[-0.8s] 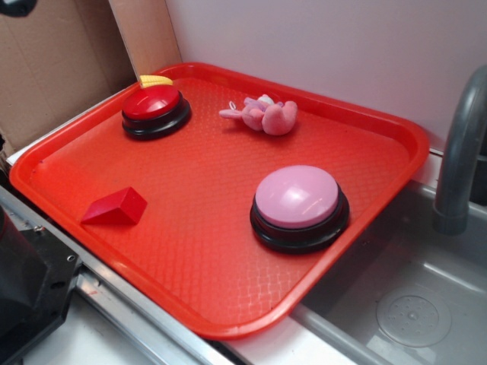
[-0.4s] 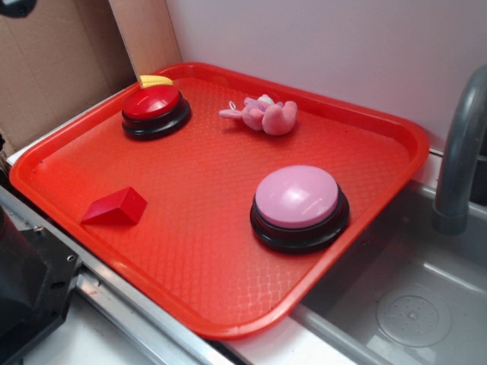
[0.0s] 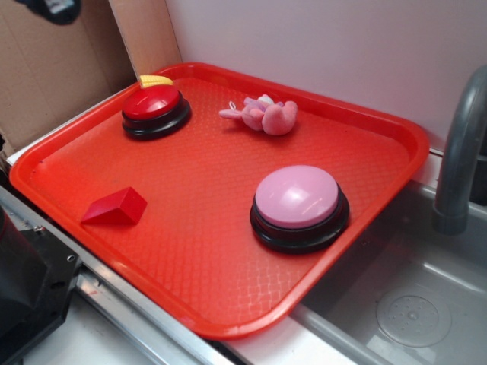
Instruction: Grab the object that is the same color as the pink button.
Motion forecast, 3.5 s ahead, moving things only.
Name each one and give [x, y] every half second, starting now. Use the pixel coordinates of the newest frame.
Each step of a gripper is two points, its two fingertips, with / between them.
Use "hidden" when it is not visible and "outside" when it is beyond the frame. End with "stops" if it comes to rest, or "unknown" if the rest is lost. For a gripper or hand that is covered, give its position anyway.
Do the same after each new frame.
pink plush bunny: [265, 116] [265, 116] [265, 116] [266, 116] [274, 112] [268, 103] [204, 71] [141, 40]
robot's right gripper: outside/[64, 1] [147, 8]/[172, 30] [217, 39]/[235, 71] [250, 80]/[268, 112] [267, 95]/[286, 126] [268, 102]/[283, 122] [232, 88]/[252, 101] [136, 40]/[166, 43]

